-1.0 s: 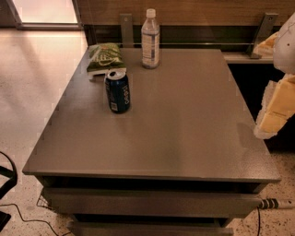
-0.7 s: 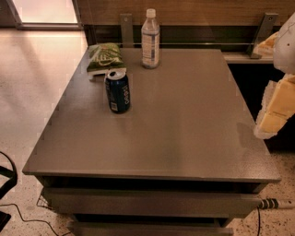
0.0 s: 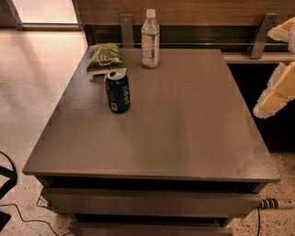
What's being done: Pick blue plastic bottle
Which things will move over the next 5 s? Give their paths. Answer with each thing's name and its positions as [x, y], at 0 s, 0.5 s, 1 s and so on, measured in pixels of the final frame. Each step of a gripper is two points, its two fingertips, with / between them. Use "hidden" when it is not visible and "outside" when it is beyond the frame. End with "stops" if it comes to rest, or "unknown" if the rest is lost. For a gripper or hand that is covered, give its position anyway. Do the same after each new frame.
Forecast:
robot gripper: [258, 113]/[270, 34] [243, 86]/[274, 13] [231, 67]/[267, 3] [222, 56]/[259, 0] [216, 52]/[253, 0] [192, 40]/[234, 0] [174, 37]/[216, 0] [161, 37]/[202, 2] [157, 38]/[195, 8] [147, 40]/[183, 13] [142, 41]/[176, 17]

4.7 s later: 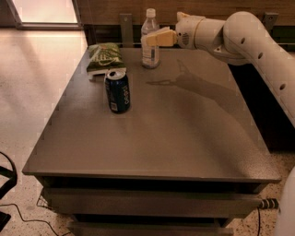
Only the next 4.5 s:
clear plastic bottle with white cap: [150, 41] [150, 41] [150, 41] [150, 41] [150, 41] [148, 41] [145, 41] [143, 41] [145, 39] [147, 37]
robot gripper: [143, 41]/[179, 14] [141, 41]/[175, 18] [139, 42]/[171, 22] [138, 47]/[169, 28] [135, 47]/[163, 31] [133, 45]/[152, 34] [134, 43]/[143, 36] [132, 43]/[142, 36] [134, 42]/[143, 35] [136, 40]/[146, 33]

